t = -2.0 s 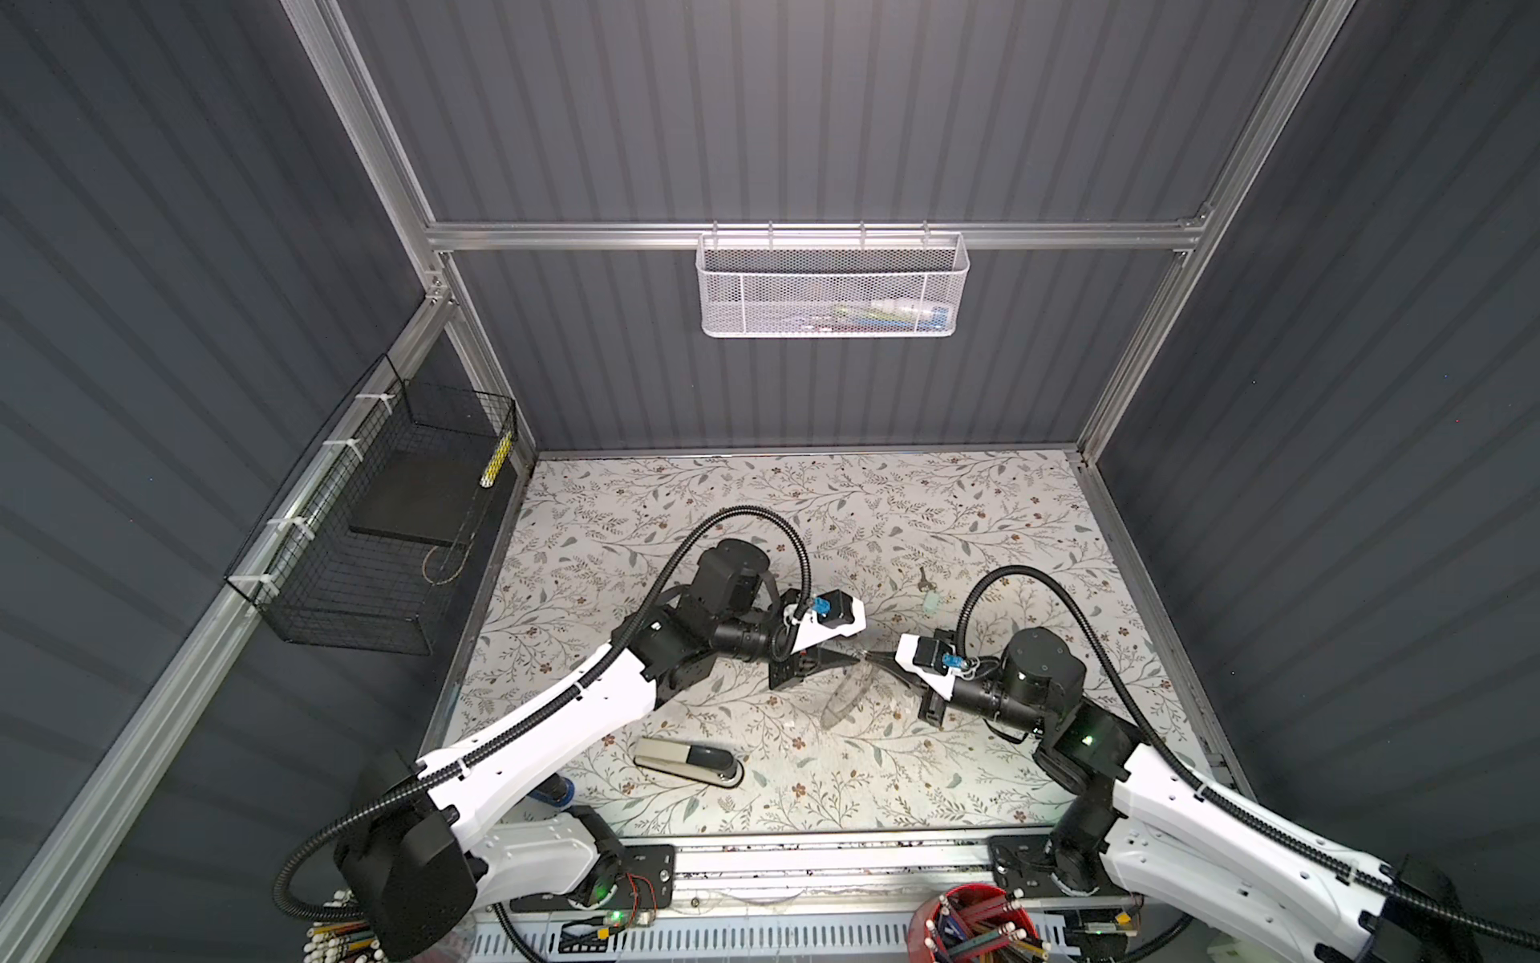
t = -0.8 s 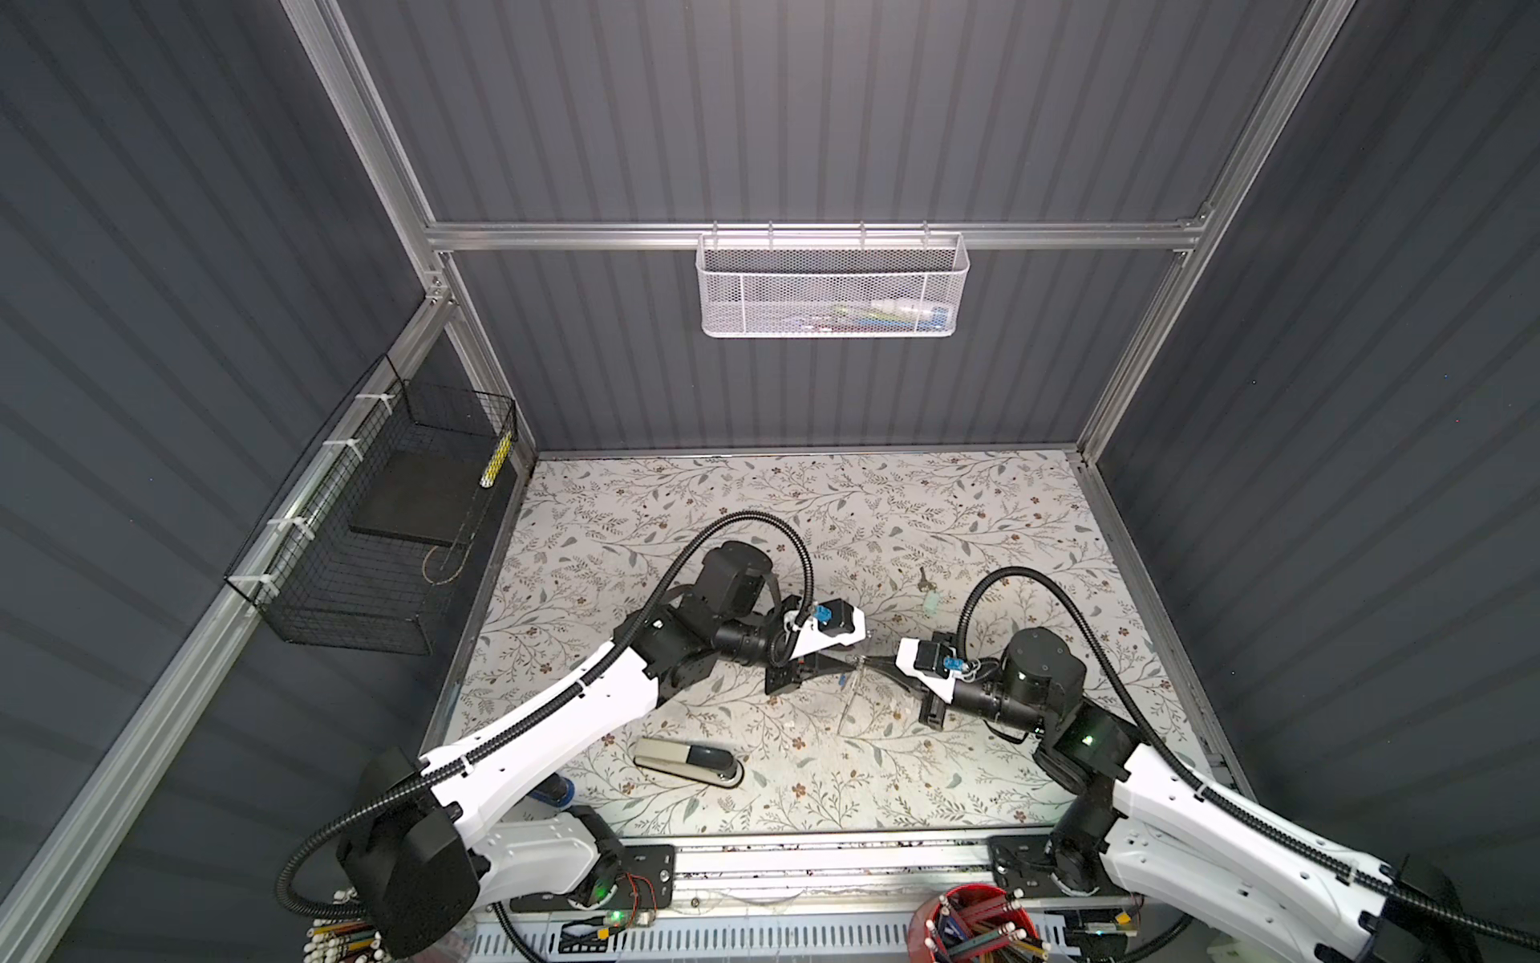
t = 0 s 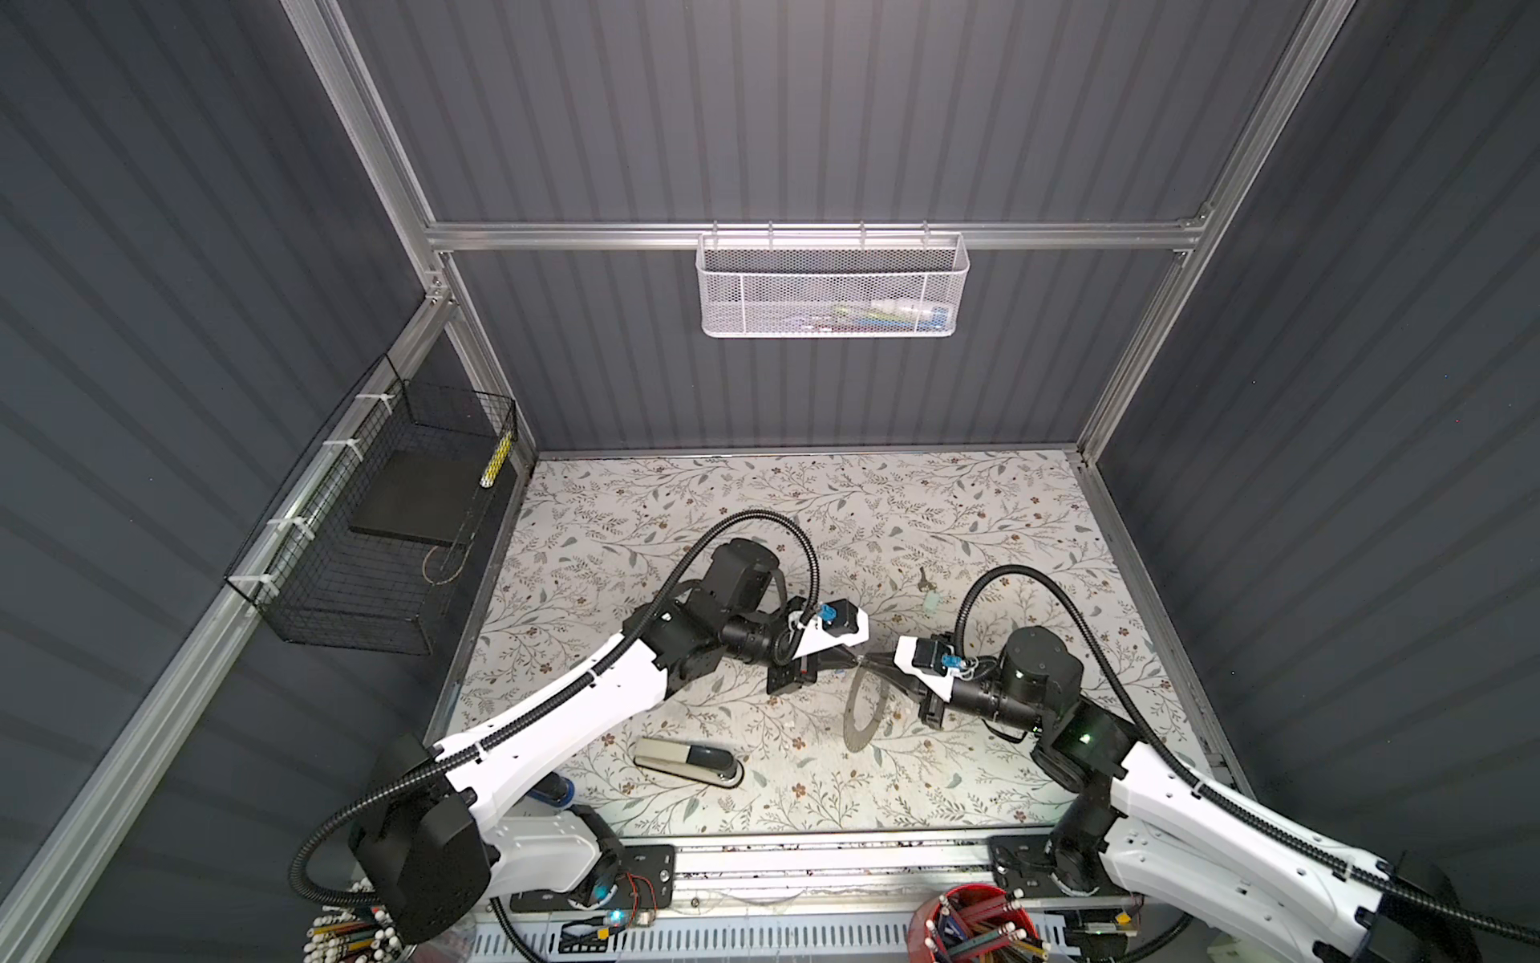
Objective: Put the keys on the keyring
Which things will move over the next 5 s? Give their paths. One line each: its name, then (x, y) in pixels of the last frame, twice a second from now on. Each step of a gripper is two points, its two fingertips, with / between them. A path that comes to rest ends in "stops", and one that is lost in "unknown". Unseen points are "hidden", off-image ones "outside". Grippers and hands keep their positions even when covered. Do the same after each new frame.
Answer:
large flat metal keyring: (866, 705) (853, 677) (849, 679) (846, 679) (851, 679) (856, 679) (859, 679) (859, 678) (849, 674) stops
robot's left gripper: (854, 662)/(854, 663) (851, 647)/(851, 648) (850, 651)/(850, 652) (850, 653)/(850, 654) (838, 638)/(842, 668) (839, 636)/(845, 659) (841, 649)/(842, 652) (852, 662)/(853, 665) (831, 630)/(839, 665) (844, 627)/(849, 646) (850, 637)/(850, 640)
robot's right gripper: (864, 665)/(866, 657) (870, 656)/(878, 636) (861, 653)/(867, 637) (859, 649)/(860, 647) stops

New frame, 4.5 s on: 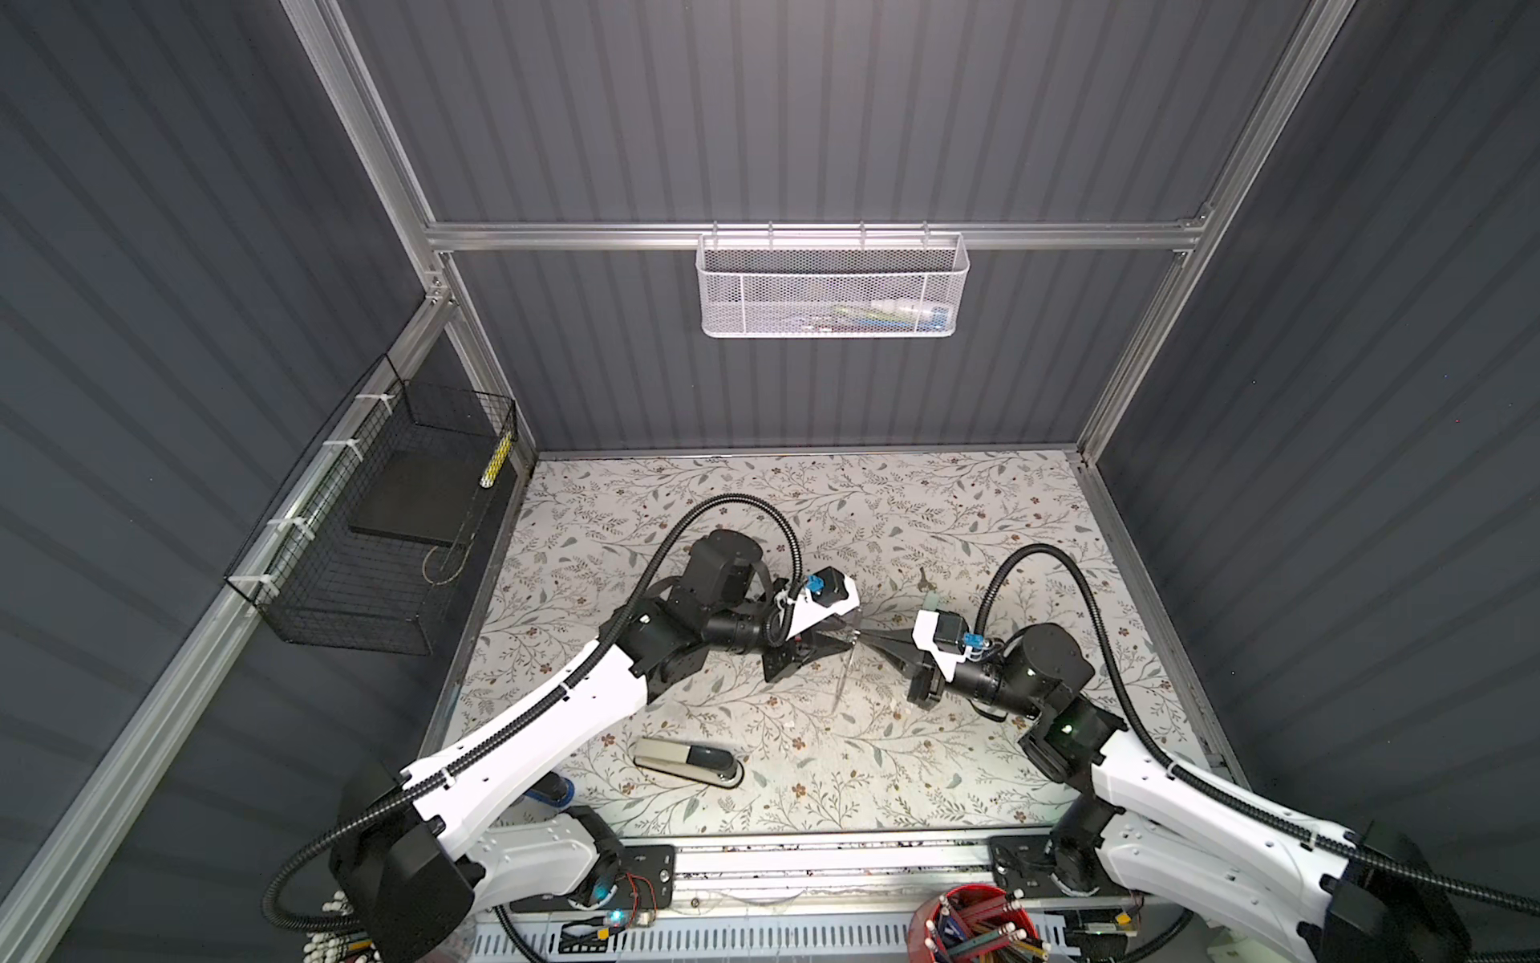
robot's left gripper: (844, 628)/(849, 646) (850, 637)/(851, 640) (845, 618)/(845, 619) (842, 603)/(842, 604) (840, 614)/(840, 615) (842, 613)/(843, 614) (841, 611)/(841, 612) (808, 577)/(819, 608) (827, 590)/(837, 621) (830, 583)/(839, 611) (842, 605)/(844, 612)
robot's right gripper: (859, 635)/(859, 635) (858, 639)/(858, 639) (871, 630)/(884, 603) (861, 630)/(873, 606) (856, 616)/(866, 599) (851, 609)/(855, 601) stops

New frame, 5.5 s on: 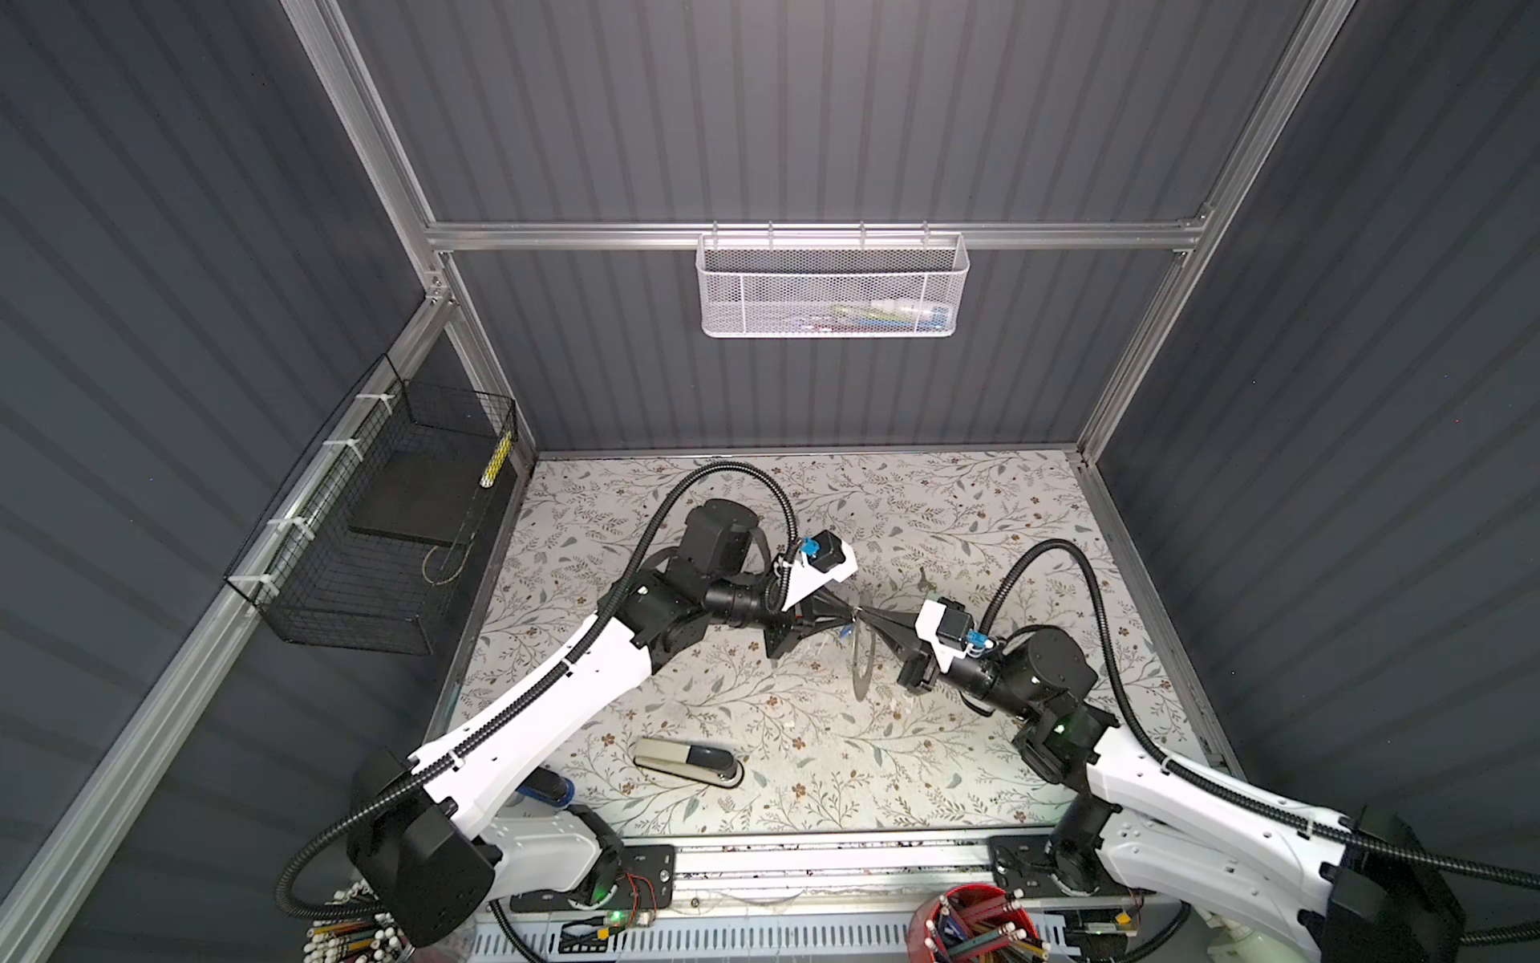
large flat metal keyring: (864, 655) (833, 650) (849, 664) (842, 664) (845, 664) stops
robot's left gripper: (852, 613)/(853, 620) (824, 592)/(830, 617) (838, 597)/(843, 620) (843, 611)/(846, 628) (846, 628)/(846, 629) (849, 608)/(849, 608) (847, 618)/(847, 619) (852, 621)/(852, 622) (852, 621)/(852, 622) (826, 604)/(836, 651) (840, 619)/(848, 642)

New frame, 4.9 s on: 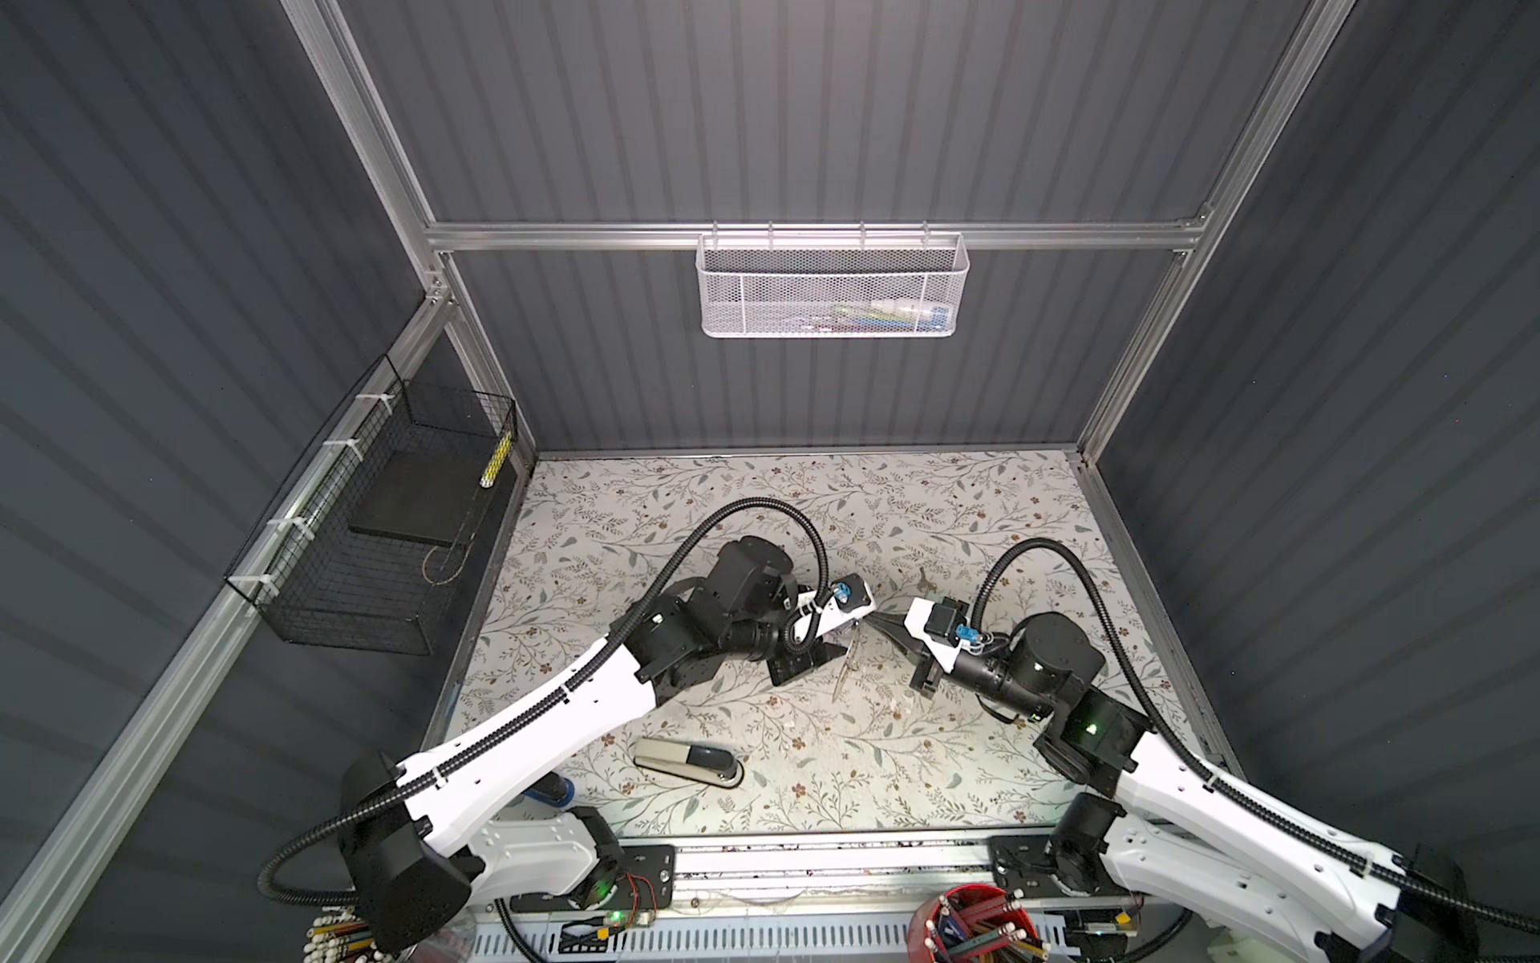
robot's left gripper: (835, 617)/(846, 650) (854, 633)/(855, 635) (852, 620)/(860, 646) (823, 600)/(830, 622) (846, 600)/(852, 627) (853, 612)/(856, 627) (854, 615)/(857, 629) (856, 625)/(857, 625) (845, 602)/(849, 627) (840, 600)/(845, 623) (852, 615)/(855, 633)

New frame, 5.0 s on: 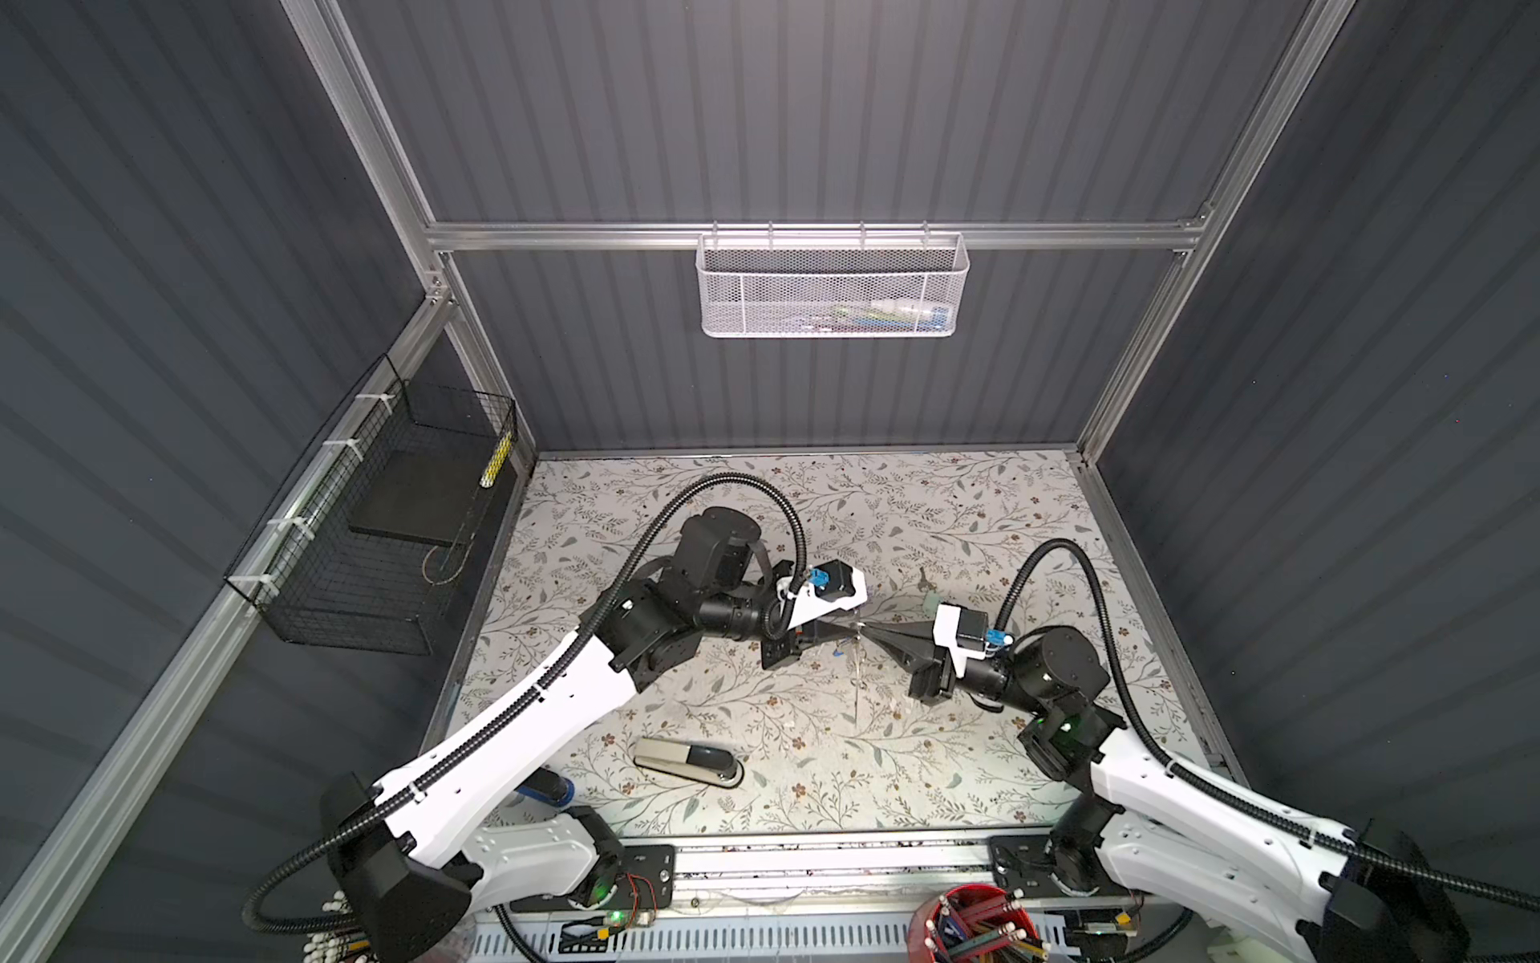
blue-headed key: hidden (842, 650) (837, 621) (835, 639) (837, 636) hidden hidden hidden (852, 633) (848, 625) (851, 620)
robot's left gripper: (852, 615)/(855, 633) (855, 626)/(855, 627) (847, 601)/(848, 601) (849, 613)/(850, 614) (855, 617)/(855, 618) (857, 617)/(857, 618) (855, 620)/(855, 620) (846, 598)/(851, 637) (832, 609)/(843, 644) (845, 606)/(858, 638) (857, 621)/(858, 625)
robot's right gripper: (862, 629)/(862, 628) (864, 631)/(871, 609) (880, 610)/(887, 595) (868, 616)/(873, 605) stops

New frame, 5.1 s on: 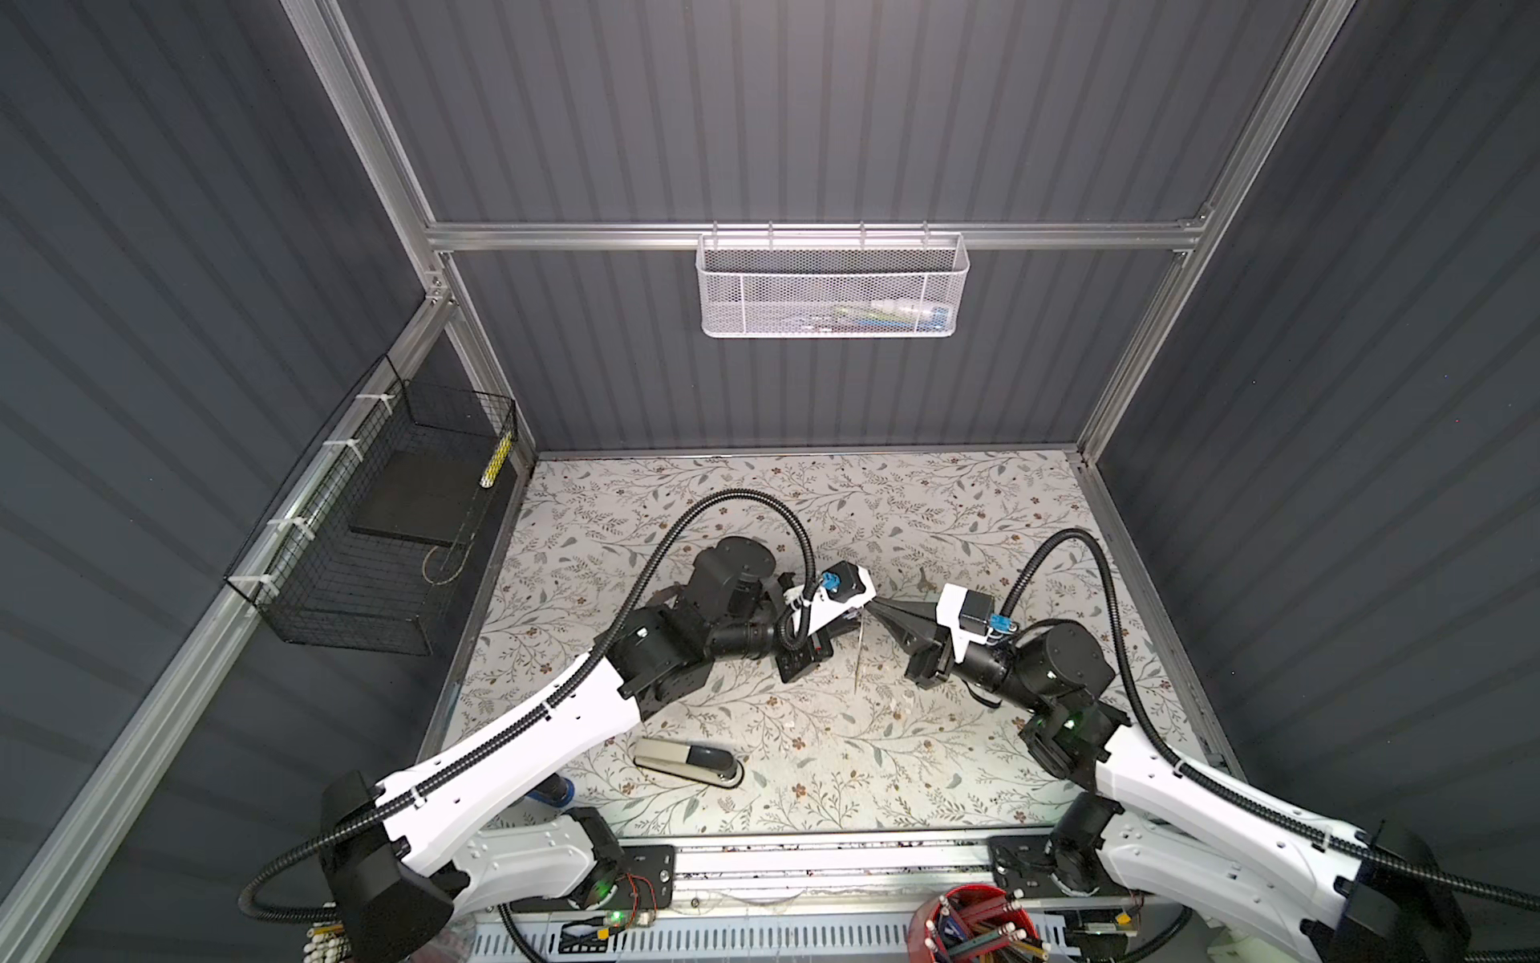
robot's left gripper: (858, 622)/(858, 624) (870, 633)/(870, 635) (844, 603)/(853, 634) (840, 595)/(847, 621) (851, 606)/(856, 626) (857, 614)/(859, 628) (858, 622)/(858, 623) (856, 597)/(857, 597) stops

